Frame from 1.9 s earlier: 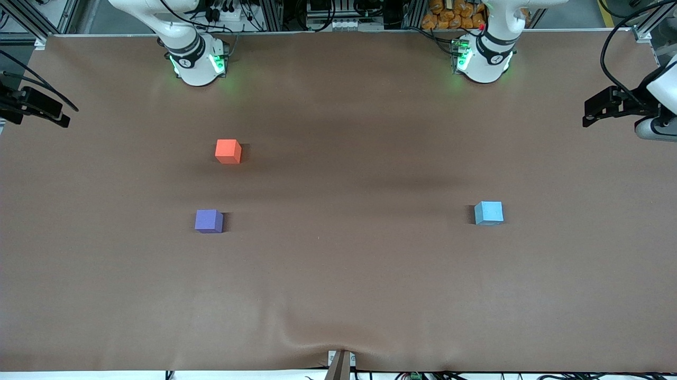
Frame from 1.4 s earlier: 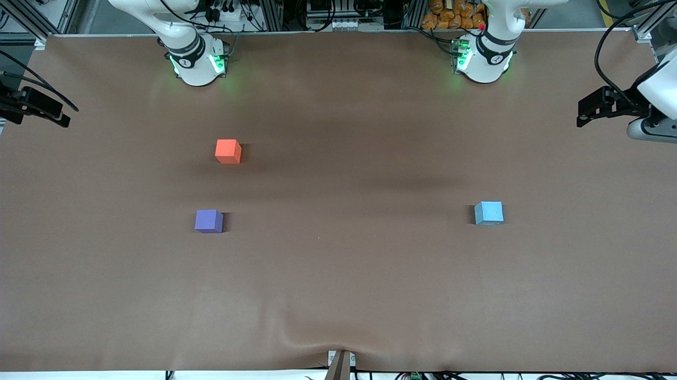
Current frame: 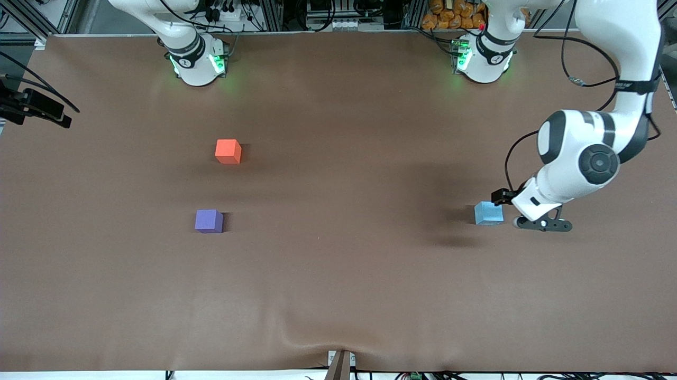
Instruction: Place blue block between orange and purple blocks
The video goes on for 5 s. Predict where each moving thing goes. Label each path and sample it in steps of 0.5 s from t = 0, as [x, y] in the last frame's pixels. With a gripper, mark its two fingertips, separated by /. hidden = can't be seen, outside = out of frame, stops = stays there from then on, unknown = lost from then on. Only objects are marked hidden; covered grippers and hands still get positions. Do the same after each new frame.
light blue block: [489, 213] [489, 213] [489, 213] hidden hidden hidden hidden hidden [330, 173] stops
robot's left gripper: [497, 205]/[528, 207] [478, 214]/[506, 217] [477, 217]/[495, 219] [458, 216]/[478, 216] [365, 189]/[385, 188] [320, 174]/[338, 175] [312, 173]/[338, 175] [328, 171]/[361, 169] [433, 193]/[471, 187] [529, 168]/[571, 167] [585, 132]/[631, 137]
robot's right gripper: [25, 121]/[68, 124] [25, 121]/[68, 124] [25, 121]/[68, 124] [25, 121]/[68, 124] [25, 121]/[68, 124] [25, 121]/[68, 124] [36, 129]/[79, 131] [105, 152]/[143, 150] [224, 156]/[257, 162] [289, 174]/[318, 180] [311, 175]/[338, 178]

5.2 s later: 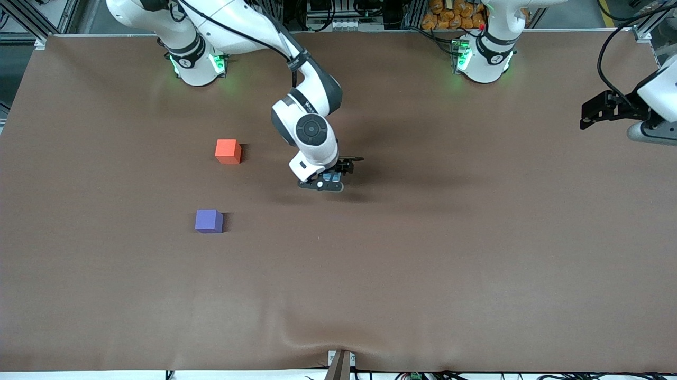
light blue block: [330, 173] [310, 179] [276, 183] [224, 185] [218, 185] stops
robot's left gripper: [583, 127]/[630, 132] [588, 118]/[636, 123] [585, 122]/[632, 127] [583, 124]/[631, 129] [570, 136]/[615, 143] stops
robot's right gripper: [316, 171]/[343, 173] [319, 170]/[336, 171] [249, 181]/[267, 182] [206, 181]/[221, 180] [205, 182]/[220, 182] [209, 183]/[224, 182] [195, 181]/[222, 180] [129, 187]/[164, 184] [52, 159]/[92, 155] [43, 117]/[84, 117] [42, 122]/[87, 122]

